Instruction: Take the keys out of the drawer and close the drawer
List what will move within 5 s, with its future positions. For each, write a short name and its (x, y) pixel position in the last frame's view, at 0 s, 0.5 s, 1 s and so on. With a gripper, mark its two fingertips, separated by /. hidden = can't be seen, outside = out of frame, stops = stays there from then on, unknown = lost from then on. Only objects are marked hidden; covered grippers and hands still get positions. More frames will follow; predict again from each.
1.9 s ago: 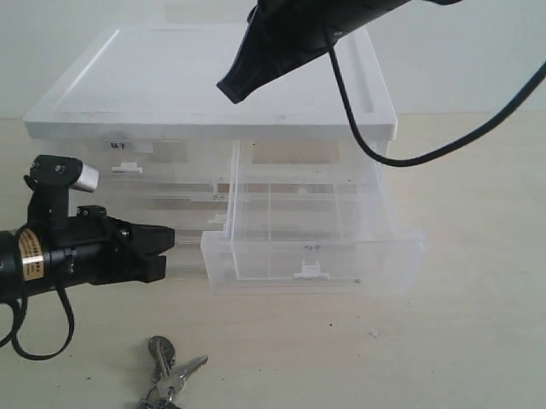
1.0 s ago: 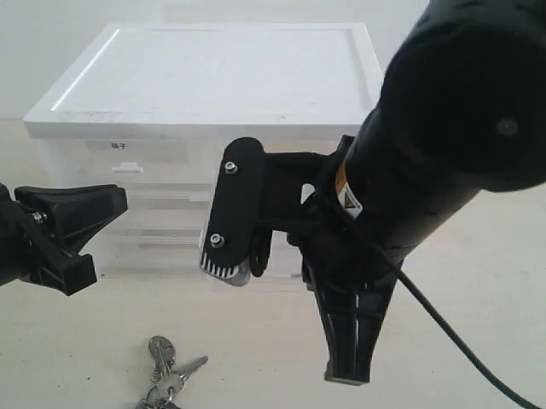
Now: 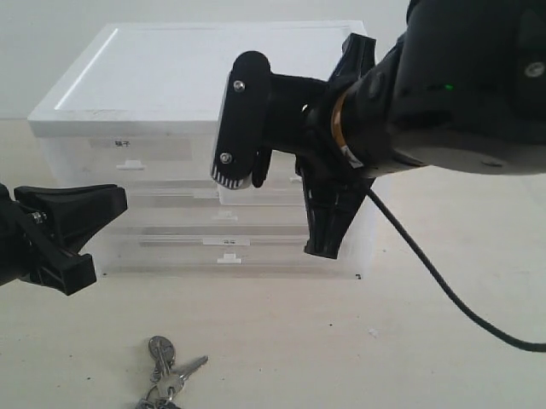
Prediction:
bunch of keys with blue fob: (167, 383) (167, 383) (167, 383) (167, 383) (168, 382) (170, 372) (171, 335) (172, 309) (172, 304) (176, 300) (179, 296)
robot's left gripper: (123, 196)/(126, 197) (123, 196)/(125, 198) (122, 199)/(124, 201) (140, 301)/(142, 303) outside (170, 399)/(172, 402) (193, 331)/(195, 333) (199, 312)/(201, 314) (151, 315)/(154, 317) (167, 289)/(170, 290) (3, 186)/(7, 188)
robot's right gripper: (305, 161)/(305, 161) (279, 156)/(279, 156) (279, 144)/(279, 144) (220, 147)/(220, 147) (225, 120)/(225, 120) (226, 120)/(226, 120) (235, 121)/(235, 121) (235, 121)/(235, 121) (236, 121)/(236, 121) (242, 115)/(242, 115) outside

